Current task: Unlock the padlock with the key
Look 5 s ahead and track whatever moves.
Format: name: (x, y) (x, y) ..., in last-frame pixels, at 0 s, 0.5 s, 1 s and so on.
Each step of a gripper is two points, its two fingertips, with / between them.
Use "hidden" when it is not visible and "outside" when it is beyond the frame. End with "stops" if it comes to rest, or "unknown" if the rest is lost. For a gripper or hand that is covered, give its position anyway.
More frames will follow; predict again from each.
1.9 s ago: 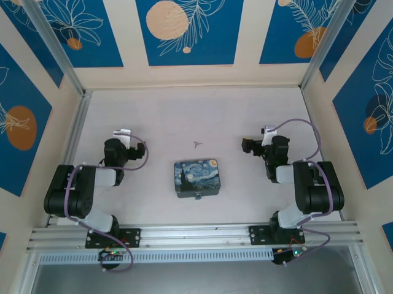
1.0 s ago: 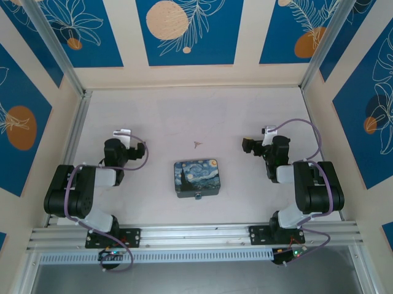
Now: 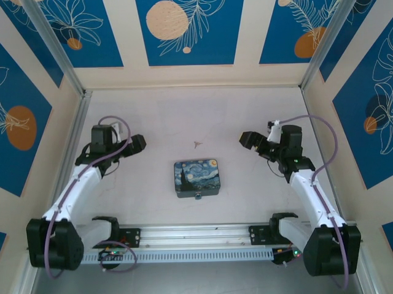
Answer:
Starry Night tin box: (197, 178) (197, 178) (197, 178) (196, 178) (180, 173) (171, 163) (167, 156) (169, 155) stops
small padlock: (198, 197) (198, 197) (198, 197) (198, 197) (181, 191) (172, 180) (168, 174) (171, 172) stops
robot's left gripper: (124, 148)/(142, 141) (138, 180)/(153, 170) (157, 181)/(175, 175) (171, 180)/(186, 175) (161, 173)/(175, 167) (142, 161)/(157, 152) (149, 155)/(164, 145) stops
robot's right gripper: (241, 137)/(254, 143) (221, 162)/(233, 167) (215, 171)/(226, 175) (212, 174)/(218, 177) (198, 170)/(202, 171) (177, 154)/(182, 157) (183, 141)/(193, 145) (195, 134)/(204, 137) (196, 140)/(203, 140) (194, 141)/(200, 140) (195, 142)/(198, 141)

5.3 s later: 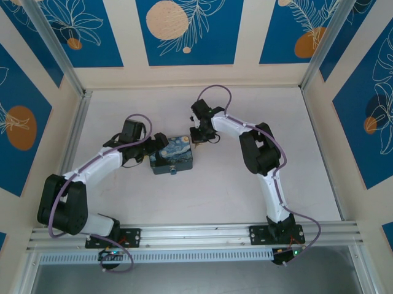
Starry Night tin box: (171, 155) (182, 156) (191, 157) (196, 158) stops
small padlock: (173, 171) (183, 173) (192, 175) (197, 176) stops
small metal keys: (197, 145) (209, 154) (219, 165) (218, 176) (212, 189) (215, 200) hidden hidden hidden hidden hidden
robot's left gripper: (149, 153)/(166, 143) (155, 153)/(171, 143) (174, 158)/(191, 150) (169, 158)/(187, 150) (162, 173)/(177, 162) (165, 174)/(180, 163) (165, 175)/(180, 165) (165, 176)/(181, 165) (166, 176)/(182, 166) (167, 176)/(183, 165) (173, 175)/(188, 165)
robot's right gripper: (196, 141)/(196, 141) (209, 144)/(209, 144) (221, 160)/(221, 160) (219, 169)/(219, 169) (207, 186)/(207, 186) (208, 191)/(219, 191) (212, 198)/(224, 197) (216, 199)/(223, 199) (214, 197)/(214, 197) (214, 195)/(215, 195) (216, 190)/(217, 190)

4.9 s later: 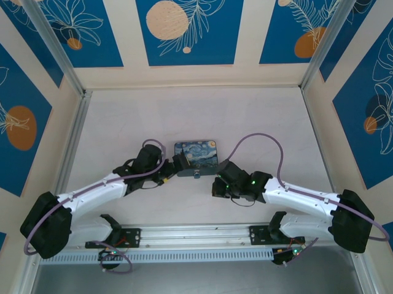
small metal keys: hidden hidden (227, 203) hidden hidden (212, 184) hidden hidden hidden hidden hidden
robot's left gripper: (173, 175)/(187, 164) (174, 176)/(189, 166) (174, 176)/(189, 166) (174, 177)/(189, 167) (174, 177)/(189, 167) (181, 175)/(193, 163) (181, 175)/(193, 161) (180, 176)/(193, 164) stops
robot's right gripper: (215, 189)/(215, 189) (213, 194)/(225, 195) (219, 197)/(230, 197) (225, 199)/(229, 199) (222, 194)/(222, 194) (215, 181)/(216, 181) (212, 188)/(220, 191) (215, 190)/(226, 192) (205, 190)/(216, 188) (207, 193)/(216, 191) (211, 195)/(218, 193)

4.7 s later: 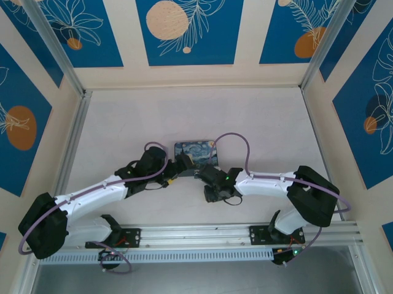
small metal keys: hidden hidden hidden (218, 190) (217, 186) (212, 179) (210, 176) (211, 175) (213, 172) (216, 162) (215, 150)
robot's left gripper: (177, 176)/(191, 164) (177, 176)/(191, 164) (177, 176)/(191, 164) (178, 178)/(192, 168) (186, 182)/(198, 170) (203, 182)/(211, 168) (211, 176)/(215, 162) (213, 169)/(214, 165) (214, 168)/(214, 168) (217, 158)/(217, 158) (215, 146)/(215, 146)
robot's right gripper: (210, 195)/(218, 193) (212, 194)/(218, 193) (214, 193)/(214, 193) (217, 191)/(218, 191) (221, 187)/(221, 187) (214, 177)/(215, 177) (204, 176)/(204, 176) (209, 174)/(209, 174) (214, 174)/(214, 174) (224, 165)/(233, 172) (227, 151)/(235, 161)

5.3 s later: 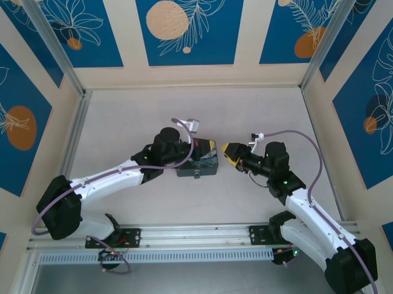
small metal keys: (214, 149) (213, 150) (212, 150) (210, 151) (208, 151) (208, 151) (209, 152) (210, 152) (208, 155) stops
robot's left gripper: (212, 143)/(212, 143) (214, 144)/(214, 144) (213, 144)/(213, 144) (209, 144)/(209, 144) (208, 142)/(208, 142) (208, 142)/(208, 142) (209, 142)/(209, 142) (190, 140)/(198, 136) (196, 148)/(203, 142) (205, 151)/(208, 148) (200, 154)/(206, 149)
robot's right gripper: (222, 148)/(226, 154) (213, 150)/(215, 153) (211, 150)/(213, 153) (217, 154)/(219, 157) (214, 151)/(215, 154) (210, 149)/(211, 151) (206, 149)/(207, 150) (213, 150)/(213, 150) (213, 156)/(213, 156) (208, 155)/(209, 155) (210, 153)/(210, 153)

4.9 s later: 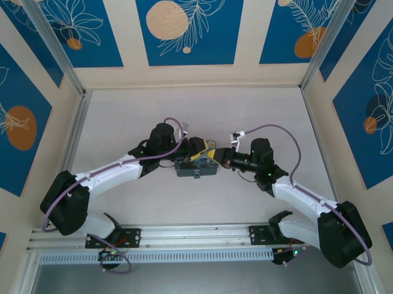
small metal keys: (206, 156) (206, 156) (208, 152) (206, 151) (204, 151) (204, 151) (203, 140) (199, 135) (196, 130) stops
robot's left gripper: (203, 152)/(208, 147) (198, 151)/(203, 143) (200, 153)/(205, 145) (203, 154)/(206, 148) (205, 151)/(206, 150) (205, 150)/(205, 150) (203, 133)/(203, 133) (197, 129)/(197, 129) (194, 123)/(194, 123) (193, 122)/(193, 122) (191, 124)/(191, 124)
robot's right gripper: (209, 154)/(209, 154) (209, 152)/(209, 152) (208, 154)/(209, 153) (207, 152)/(207, 151) (205, 152)/(206, 152) (213, 144)/(226, 141) (219, 134)/(228, 140) (208, 129)/(210, 133) (197, 131)/(197, 134) (194, 127)/(195, 129) (200, 125)/(201, 131)

